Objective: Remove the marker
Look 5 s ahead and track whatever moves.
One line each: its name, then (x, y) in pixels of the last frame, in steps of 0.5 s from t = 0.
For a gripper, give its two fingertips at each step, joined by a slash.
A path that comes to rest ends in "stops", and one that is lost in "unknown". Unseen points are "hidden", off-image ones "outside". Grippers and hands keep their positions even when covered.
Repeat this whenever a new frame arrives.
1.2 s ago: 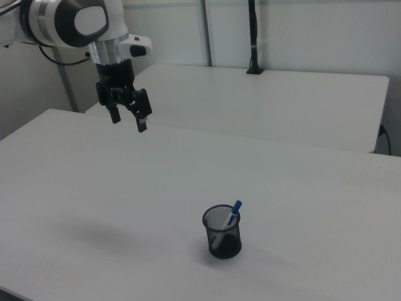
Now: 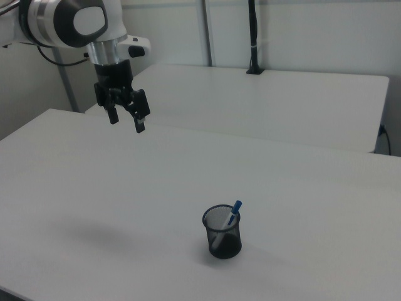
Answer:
blue and white marker: (227, 224) (227, 224) (227, 224) (227, 224) (227, 224) (227, 224) (227, 223) (227, 220) (215, 201) (196, 170) (162, 178)
gripper: (141, 131)/(117, 123) (146, 133)/(122, 126) (181, 151)/(157, 143) (219, 169)/(195, 159) (251, 198)/(229, 186) (254, 213)/(237, 202) (248, 209)/(238, 203) (244, 202)/(240, 199) (240, 181)/(235, 178) (215, 145)/(211, 143) (167, 146)/(163, 145)

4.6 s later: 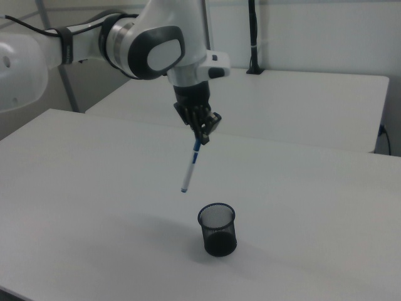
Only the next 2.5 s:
blue and white marker: (192, 164) (154, 181) (146, 194) (159, 205) (171, 216) (183, 222)
gripper: (207, 143)/(203, 140) (159, 152)/(155, 150) (158, 180)/(154, 178) (164, 180)/(152, 177) (160, 149)/(139, 143) (145, 126)/(123, 119)

